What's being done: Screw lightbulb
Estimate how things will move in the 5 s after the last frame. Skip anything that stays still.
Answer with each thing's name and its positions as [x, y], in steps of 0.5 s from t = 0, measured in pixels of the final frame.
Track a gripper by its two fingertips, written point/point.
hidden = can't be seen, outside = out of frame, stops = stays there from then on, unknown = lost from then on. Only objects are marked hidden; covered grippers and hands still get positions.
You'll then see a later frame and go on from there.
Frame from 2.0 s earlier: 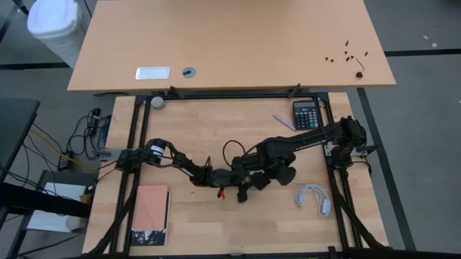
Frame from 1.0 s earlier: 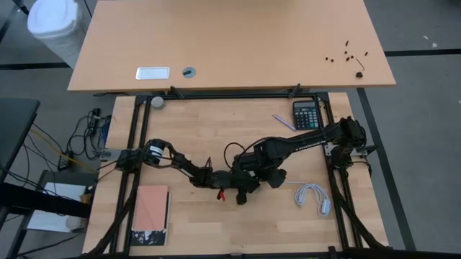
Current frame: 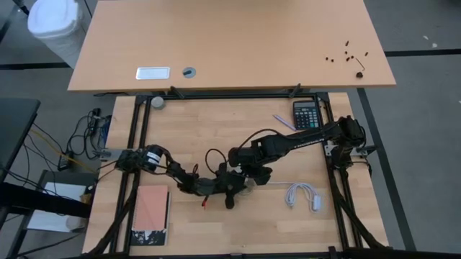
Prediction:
robot's right gripper: [242, 171]/[233, 180] [244, 169]/[233, 176] [241, 157]/[228, 156] [259, 165]/[249, 153] [252, 175]/[255, 160] [248, 177]/[250, 163] [250, 184]/[253, 170] [260, 187]/[264, 174] [244, 187]/[248, 173] [261, 173]/[267, 160] [246, 183]/[250, 169]

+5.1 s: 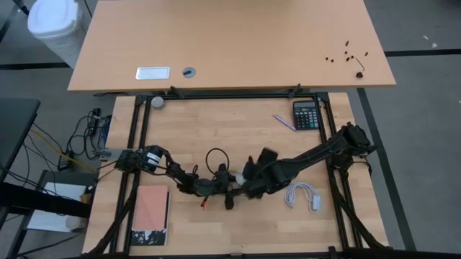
white light bulb: [242, 179] [242, 176] [253, 161] [267, 142] [281, 124] [282, 120] [279, 121] [279, 121] [280, 121] [283, 122] hidden
round lamp socket with white cord: [243, 187] [243, 187] [244, 185] [245, 183] [247, 181] [250, 180] stops
robot's left gripper: [243, 181]/[245, 189] [243, 181]/[245, 189] [243, 181]/[245, 189] [244, 179]/[247, 187] [249, 176]/[253, 187] [264, 170]/[267, 182] [267, 167]/[270, 180] [265, 158]/[269, 172] [263, 173]/[267, 186] [263, 181]/[266, 194] [263, 183]/[265, 197]
robot's right gripper: [250, 178]/[255, 165] [246, 188]/[250, 174] [258, 165]/[263, 153] [265, 172]/[270, 160] [285, 176]/[292, 166] [291, 163]/[300, 153] [289, 155]/[298, 145] [283, 141]/[293, 134] [272, 122]/[281, 116] [273, 118]/[284, 112] [271, 122]/[282, 116]

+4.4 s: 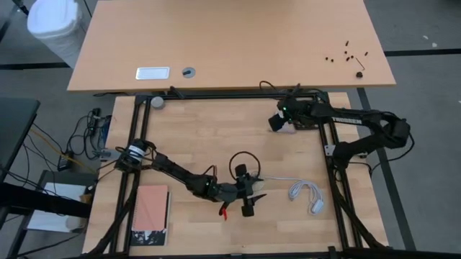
white light bulb: [283, 122] hidden hidden hidden [247, 138] [234, 162] [231, 169] [230, 169] [230, 169] [226, 174] [219, 182]
robot's left gripper: [263, 180]/[266, 194] [263, 182]/[265, 196] [263, 184]/[265, 198] [258, 175]/[262, 189] [237, 178]/[240, 192] [213, 179]/[219, 191] [217, 168]/[220, 178] [227, 164]/[228, 174] [227, 163]/[229, 169] [225, 165]/[227, 172] [208, 179]/[209, 186]
robot's right gripper: [275, 118]/[285, 112] [271, 122]/[282, 116] [272, 122]/[280, 117] [267, 127]/[274, 121] [241, 147]/[245, 137] [232, 168]/[233, 157] [228, 179]/[228, 169] [226, 179]/[226, 168] [226, 178]/[226, 168] [227, 173]/[227, 162] [237, 165]/[237, 153]

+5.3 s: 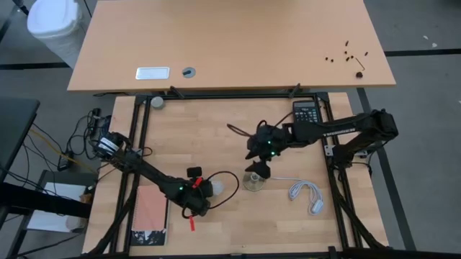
white light bulb: [214, 187] [214, 187] [213, 190] [212, 195] [209, 199] [209, 197] stops
robot's left gripper: [206, 184]/[207, 191] [206, 182]/[208, 194] [205, 183]/[207, 196] [210, 189]/[211, 203] [202, 196]/[203, 209] [203, 200]/[204, 213] [203, 203]/[205, 215] [206, 215]/[204, 227] [198, 213]/[193, 224] [199, 200]/[196, 211] [199, 199]/[196, 211]
robot's right gripper: [244, 170]/[244, 158] [254, 163]/[254, 150] [262, 160]/[262, 146] [274, 172]/[272, 156] [297, 196]/[288, 179] [306, 201]/[295, 185] [307, 200]/[296, 184] [309, 197]/[297, 182] [311, 199]/[298, 186] [307, 203]/[296, 190] [307, 204]/[295, 191]

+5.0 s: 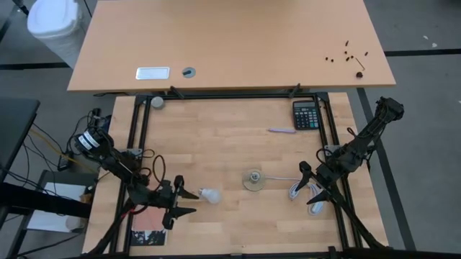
robot's left gripper: [199, 199]/[196, 211] [193, 206]/[187, 218] [179, 200]/[173, 211] [175, 196]/[168, 206] stops
robot's right gripper: [307, 204]/[295, 191] [307, 204]/[295, 191] [307, 204]/[295, 191] [307, 204]/[295, 191] [307, 204]/[295, 191] [304, 205]/[293, 192] [305, 206]/[295, 194] [319, 216]/[306, 207] [312, 195]/[300, 181] [304, 182]/[296, 167] [296, 175]/[290, 161]

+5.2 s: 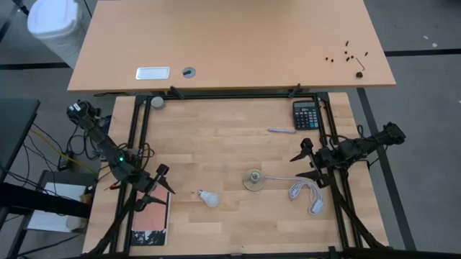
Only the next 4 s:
robot's left gripper: [174, 195]/[167, 206] [174, 195]/[167, 206] [174, 195]/[167, 206] [172, 193]/[165, 204] [170, 190]/[163, 201] [168, 188]/[160, 198] [170, 187]/[163, 198] [161, 198]/[152, 207] [167, 177]/[161, 189]

